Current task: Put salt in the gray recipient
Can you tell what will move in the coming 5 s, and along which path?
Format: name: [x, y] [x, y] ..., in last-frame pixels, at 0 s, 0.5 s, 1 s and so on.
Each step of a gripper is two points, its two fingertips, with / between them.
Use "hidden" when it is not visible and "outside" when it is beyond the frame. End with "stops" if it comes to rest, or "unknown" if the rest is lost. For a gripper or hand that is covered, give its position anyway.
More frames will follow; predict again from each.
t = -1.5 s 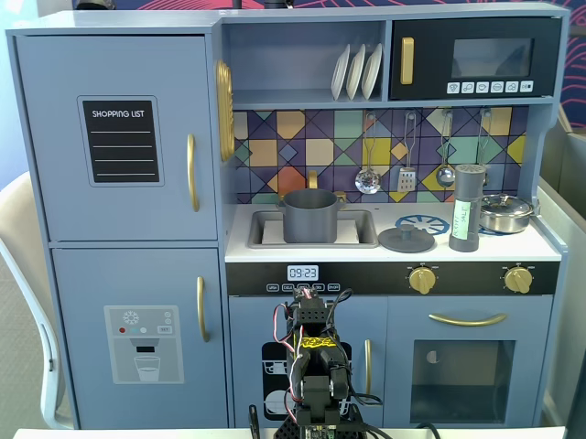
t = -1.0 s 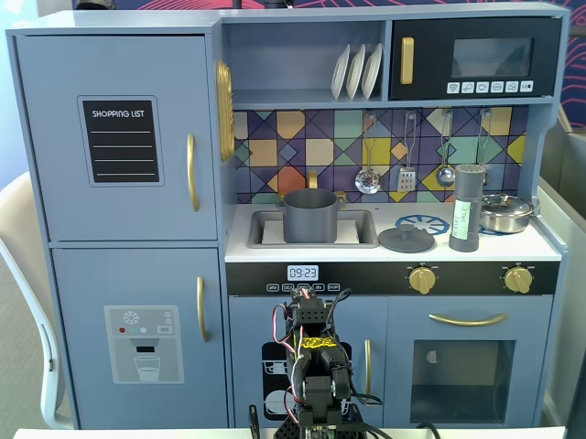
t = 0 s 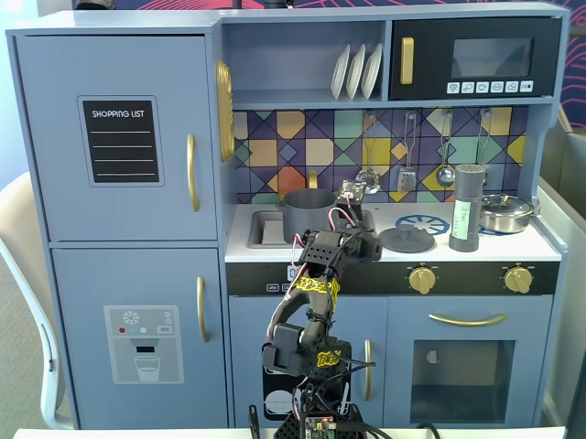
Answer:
gray salt shaker with green label: [467, 208] [467, 208] [467, 208] [467, 208] [467, 208] [467, 208] [467, 208] [466, 207] [461, 205] [431, 182] [380, 155]
robot gripper: [378, 232]/[363, 224] [418, 222]/[395, 219] [459, 211]/[427, 214] [474, 217]/[443, 219] [482, 208]/[452, 208] [485, 207]/[457, 202] [491, 206]/[460, 201] [489, 204]/[459, 201] [483, 200]/[455, 199] [448, 180]/[421, 176] [395, 158]/[369, 147]

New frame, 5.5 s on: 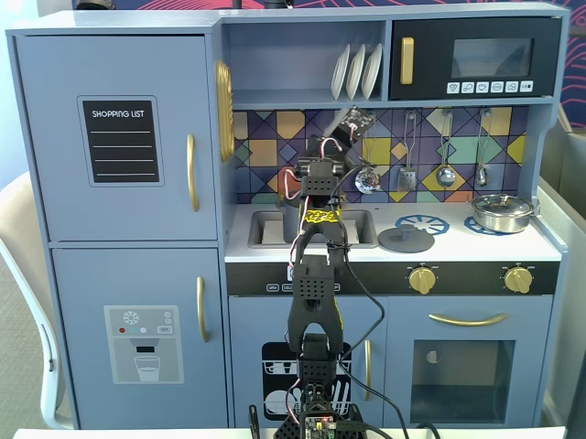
gray salt shaker with green label: [326, 150] [295, 148] [284, 141] [284, 141] [287, 143] [290, 146] [291, 148] [288, 144] [285, 139] [287, 146] [309, 147]
robot gripper: [337, 158]/[317, 141] [300, 158]/[287, 134] [282, 153]/[284, 123] [277, 150]/[290, 123] [277, 151]/[295, 126] [280, 155]/[299, 131] [281, 156]/[301, 133] [279, 152]/[297, 127] [276, 148]/[293, 122] [279, 156]/[295, 130] [305, 158]/[314, 131]

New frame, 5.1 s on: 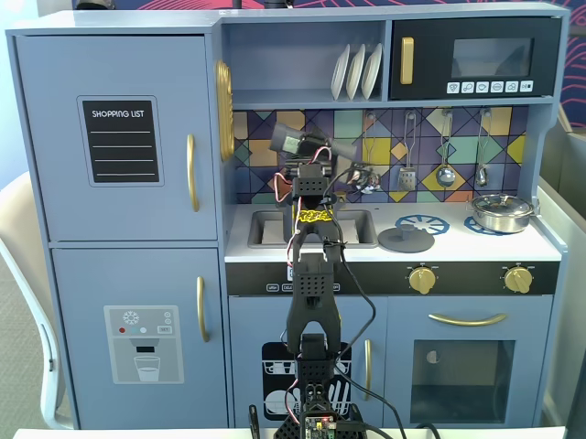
gray salt shaker with green label: [314, 146] [384, 145] [444, 165] [469, 193] [471, 207] stops
robot gripper: [311, 158]/[319, 131] [393, 155]/[379, 126] [460, 171]/[435, 156] [490, 193]/[462, 188] [491, 206]/[463, 201] [489, 205]/[461, 201] [493, 209]/[461, 203] [483, 214]/[453, 207] [402, 230]/[383, 216] [364, 251]/[351, 240] [341, 273]/[331, 267]

